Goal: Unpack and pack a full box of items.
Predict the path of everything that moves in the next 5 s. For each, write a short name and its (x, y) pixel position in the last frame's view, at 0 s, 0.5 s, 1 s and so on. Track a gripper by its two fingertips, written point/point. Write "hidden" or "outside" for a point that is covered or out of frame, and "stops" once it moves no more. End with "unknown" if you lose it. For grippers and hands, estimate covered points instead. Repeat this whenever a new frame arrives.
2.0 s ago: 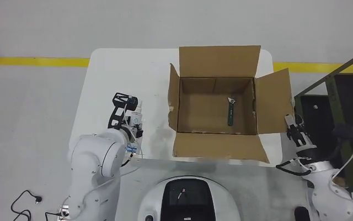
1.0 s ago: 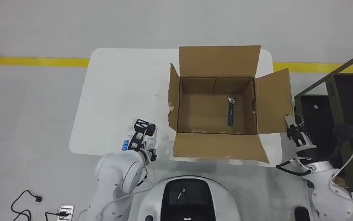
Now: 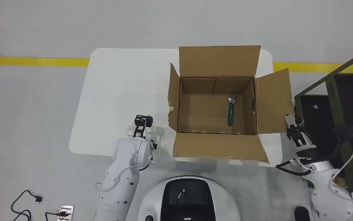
robot's left gripper: (145, 142)/(154, 144) (135, 136)/(165, 143) (128, 123)/(163, 132) (122, 110)/(161, 118) stops
robot's right gripper: (286, 114)/(286, 114) (285, 114)/(286, 115) (282, 110)/(292, 116) (279, 107)/(307, 102) (262, 103)/(271, 100) (242, 94)/(243, 94) (236, 96)/(237, 96) (234, 87)/(234, 87) (228, 92)/(228, 92) (225, 100)/(225, 100) (229, 107)/(229, 107)

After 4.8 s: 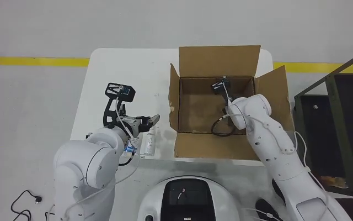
robot's right gripper: (228, 107)/(228, 107) (231, 110)/(232, 110) (228, 114)/(242, 109) (225, 118)/(239, 112) (229, 115)/(229, 114) (220, 109)/(220, 109) (221, 113)/(234, 107) (218, 116)/(236, 104) (222, 113)/(231, 108) (223, 114)/(228, 110) (221, 110)/(223, 109)

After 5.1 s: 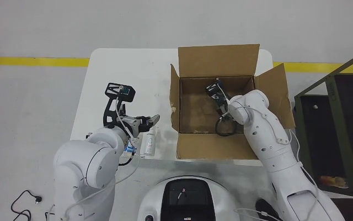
green-handled adjustable wrench: (227, 108) (227, 97) (233, 90) (254, 90) (299, 100) (300, 116) (291, 134) (281, 151) (272, 155) (269, 155) (269, 154)
robot's right gripper: (220, 108)/(221, 107) (225, 97)/(227, 96) (231, 96)/(233, 95) (253, 89)/(255, 88) (295, 104)/(298, 104) (324, 133)/(327, 133) (300, 159)/(303, 159) (279, 155)/(281, 154) (269, 157)/(271, 157) (264, 159)/(267, 159) (263, 156)/(271, 156)

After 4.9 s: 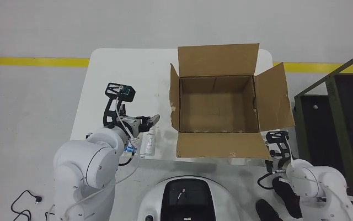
clear bottle with blue and white label: (132, 139) (132, 139) (132, 139) (132, 139) (132, 139) (132, 139) (132, 139) (132, 139) (132, 139) (132, 139) (131, 130)
robot's left gripper: (123, 110)/(161, 118) (123, 110)/(161, 118) (122, 110)/(161, 118) (123, 110)/(161, 118) (123, 110)/(161, 118) (123, 110)/(161, 118) (116, 123)/(151, 133) (114, 132)/(147, 140) (108, 137)/(140, 142) (113, 139)/(143, 144) (124, 142)/(137, 144)
robot's right gripper: (265, 156)/(268, 156) (261, 150)/(280, 151) (291, 115)/(291, 115) (303, 101)/(303, 101) (297, 87)/(297, 87) (266, 86)/(266, 86) stops

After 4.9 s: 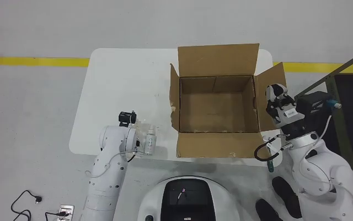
clear bottle with blue and white label: (132, 139) (126, 96) (128, 70) (136, 62) (175, 67) (211, 75) (220, 86) (233, 105) (224, 105) (214, 104) (204, 107)
robot's left gripper: (123, 142)/(137, 144) (120, 116)/(135, 116) (125, 72)/(142, 72) (125, 72)/(142, 72) (174, 55)/(192, 60) (201, 80)/(219, 85) (218, 91)/(236, 97) (225, 111)/(242, 113) (218, 112)/(234, 112) (207, 109)/(222, 106) (196, 114)/(210, 111)
robot's right gripper: (266, 86)/(267, 86) (266, 86)/(267, 86) (266, 86)/(267, 86) (297, 73)/(298, 73) outside outside stops

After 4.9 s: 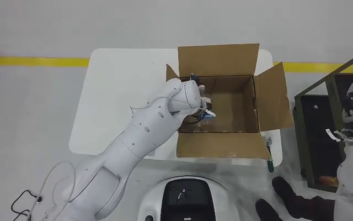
clear bottle with blue and white label: (204, 107) (203, 110) (203, 113) stops
robot's left gripper: (198, 113)/(211, 111) (194, 116)/(208, 114) (187, 112)/(219, 106) (202, 94)/(243, 90) (183, 94)/(223, 94) (180, 100)/(219, 101) (160, 89)/(199, 94) (126, 112)/(161, 118) (116, 135)/(149, 141) (119, 135)/(152, 143) (130, 144)/(161, 153)

